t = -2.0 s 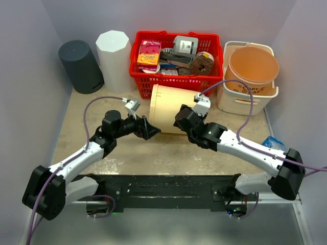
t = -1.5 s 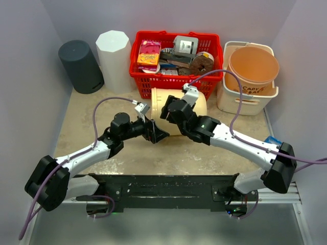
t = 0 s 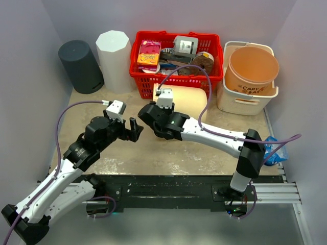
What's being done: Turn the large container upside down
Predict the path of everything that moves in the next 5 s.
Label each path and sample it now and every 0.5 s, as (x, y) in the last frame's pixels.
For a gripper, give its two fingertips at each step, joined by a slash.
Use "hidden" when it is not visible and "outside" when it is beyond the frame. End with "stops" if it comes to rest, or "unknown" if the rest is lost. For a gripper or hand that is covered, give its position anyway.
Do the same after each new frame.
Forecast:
yellow capybara bucket: (180, 109) (182, 110) (184, 110) (187, 110) (188, 112) (189, 114) (188, 115) (187, 116) (191, 111) (195, 110) (196, 111)
left gripper: (143, 128)/(132, 118) (138, 125)/(130, 117) stops
right gripper: (155, 108)/(166, 110) (152, 102)/(165, 105) (149, 108)/(163, 109) (152, 108)/(165, 109) (155, 108)/(169, 110) (159, 108)/(172, 110) (166, 107)/(179, 110) (180, 106)/(194, 109) (197, 108)/(211, 112) (184, 112)/(196, 106) (161, 112)/(170, 100)

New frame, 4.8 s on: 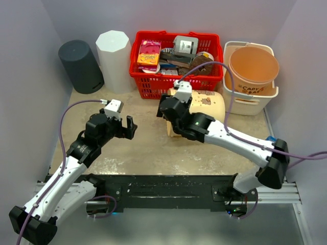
yellow capybara bucket: (195, 112) (196, 110) (196, 109) (195, 109) (195, 109) (190, 109) (183, 111) (187, 115) (187, 118) (189, 114) (191, 113)
left gripper: (137, 125)/(128, 116) (138, 126)/(129, 116) (136, 125)/(127, 116) (134, 124)/(125, 115) (131, 122)/(123, 114) (118, 118)/(109, 113) (98, 115)/(87, 115) (93, 116)/(80, 119) (94, 116)/(81, 119) (96, 116)/(83, 119) (98, 116)/(84, 119)
right gripper: (158, 115)/(165, 96) (163, 108)/(177, 105) (164, 106)/(180, 109) (162, 108)/(176, 110) (160, 110)/(173, 111) (156, 119)/(167, 118) (151, 132)/(158, 133) (151, 129)/(159, 130) (140, 114)/(166, 114) (145, 111)/(168, 113) (147, 103)/(171, 108)

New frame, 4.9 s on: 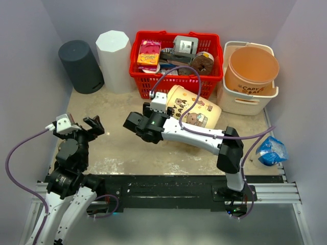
yellow capybara bucket: (191, 113) (192, 113) (193, 113) (193, 113) (198, 112) (203, 111) (205, 115) (214, 122) (223, 126) (226, 127) (216, 120)
right gripper: (146, 104)/(171, 109) (150, 100)/(172, 107) (153, 97)/(173, 106) (154, 99)/(172, 107) (158, 104)/(175, 110) (162, 110)/(177, 113) (162, 113)/(175, 115) (162, 108)/(188, 109) (180, 118)/(200, 118) (186, 122)/(204, 123) (177, 118)/(190, 122)

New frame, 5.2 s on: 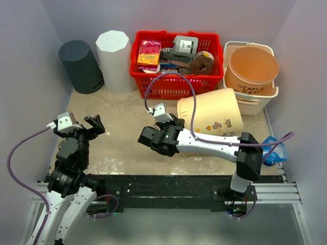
yellow capybara bucket: (211, 117) (201, 110) (182, 110) (186, 113) (187, 113) (187, 113) (180, 113) (149, 115) (141, 116) (137, 116) (135, 115)
left gripper: (99, 115)/(85, 118) (91, 116)/(77, 121) (85, 117)/(71, 125) (89, 116)/(71, 124) (99, 111)/(73, 120) (107, 108)/(76, 116) (116, 101)/(85, 103) (136, 107)/(115, 98) (153, 108)/(133, 96) (167, 106)/(141, 89) (166, 107)/(138, 89)
right gripper: (173, 116)/(183, 121) (161, 118)/(171, 123) (155, 125)/(163, 128) (163, 117)/(171, 122) (189, 105)/(199, 109) (204, 101)/(214, 104) (190, 96)/(196, 102) (159, 94)/(167, 100) (186, 72)/(190, 81) (194, 84)/(198, 91) (195, 96)/(197, 103)

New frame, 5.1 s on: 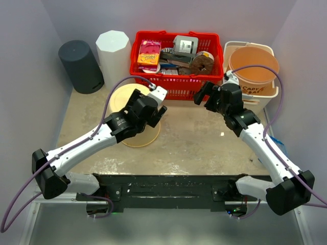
yellow capybara bucket: (134, 115) (110, 109) (95, 100) (88, 97) (84, 97) (82, 97) stops
left gripper: (165, 107)/(136, 90) (140, 94)/(111, 83) (123, 76)/(94, 70) (114, 71)/(85, 67) (109, 69)/(79, 66) (106, 71)/(76, 68) (106, 73)/(75, 70) (105, 72)/(74, 70) (103, 73)/(71, 72) (103, 75)/(71, 75) (102, 75)/(70, 75)
right gripper: (195, 97)/(197, 104) (194, 99)/(197, 106) (192, 102)/(196, 108) (193, 102)/(197, 108) (198, 102)/(201, 107) (211, 90)/(220, 95) (231, 81)/(239, 89) (242, 76)/(250, 85) (245, 76)/(252, 84) (246, 76)/(251, 84) (252, 81)/(255, 88)

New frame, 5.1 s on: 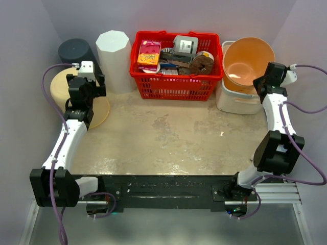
orange bucket: (248, 69) (249, 65) (250, 53) (234, 58) (216, 80) (208, 94) (202, 107) (197, 113) (194, 114) (190, 115) (189, 114)
left gripper: (102, 75)/(69, 75) (103, 75)/(70, 75) (103, 75)/(71, 75) (104, 76)/(72, 76) (105, 76)/(73, 76) (114, 79)/(88, 77) (134, 88)/(125, 81) (163, 97)/(150, 90) (172, 105)/(162, 98) (168, 109)/(162, 108) (162, 109)/(158, 110)
right gripper: (253, 82)/(256, 88) (256, 81)/(259, 87) (260, 77)/(262, 84) (257, 76)/(257, 86) (245, 87)/(249, 96) (236, 93)/(242, 101) (228, 99)/(233, 104) (218, 97)/(223, 102) (211, 98)/(217, 103) (205, 101)/(211, 104) (202, 102)/(208, 104)

